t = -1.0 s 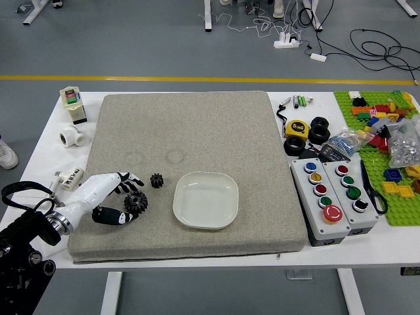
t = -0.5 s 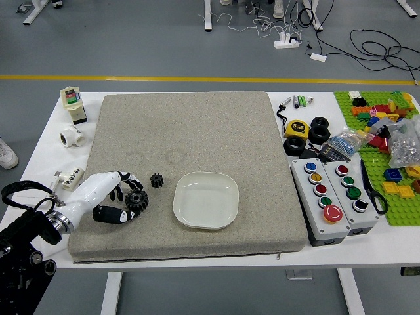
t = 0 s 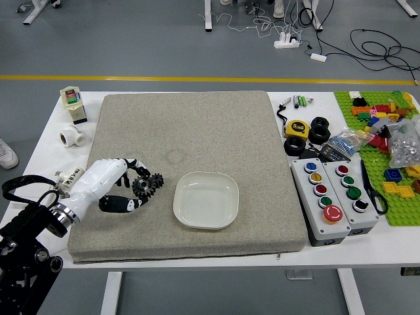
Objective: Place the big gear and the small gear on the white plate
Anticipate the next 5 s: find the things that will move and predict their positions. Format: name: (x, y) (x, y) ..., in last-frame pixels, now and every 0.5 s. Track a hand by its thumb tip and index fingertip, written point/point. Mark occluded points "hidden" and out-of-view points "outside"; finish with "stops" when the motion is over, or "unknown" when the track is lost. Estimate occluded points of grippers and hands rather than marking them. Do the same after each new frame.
big black gear: (144, 187) (192, 197) (206, 201) (192, 203) stops
white and black robot hand: (146, 199)/(149, 175) (193, 210)/(198, 188) (207, 214)/(215, 189) (202, 212)/(213, 170) (179, 194)/(186, 154) (158, 185)/(166, 162) (157, 187)/(165, 171) (154, 189)/(161, 174) (152, 184)/(159, 173) (150, 184)/(158, 174) (147, 186)/(156, 175)

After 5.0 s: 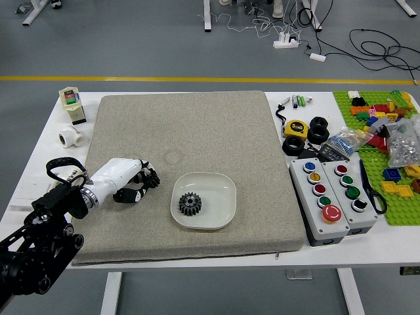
small black gear: (153, 181) (152, 171) (175, 163) (211, 176) (210, 198) (209, 218) stops
white and black robot hand: (147, 186)/(156, 175) (146, 176)/(154, 165) (169, 169)/(178, 156) (203, 180)/(215, 169) (208, 191)/(216, 166) (201, 183)/(205, 141) (183, 153)/(173, 114) (163, 132)/(159, 114) (129, 116)/(142, 116) (101, 108)/(119, 113) (88, 110)/(105, 114)

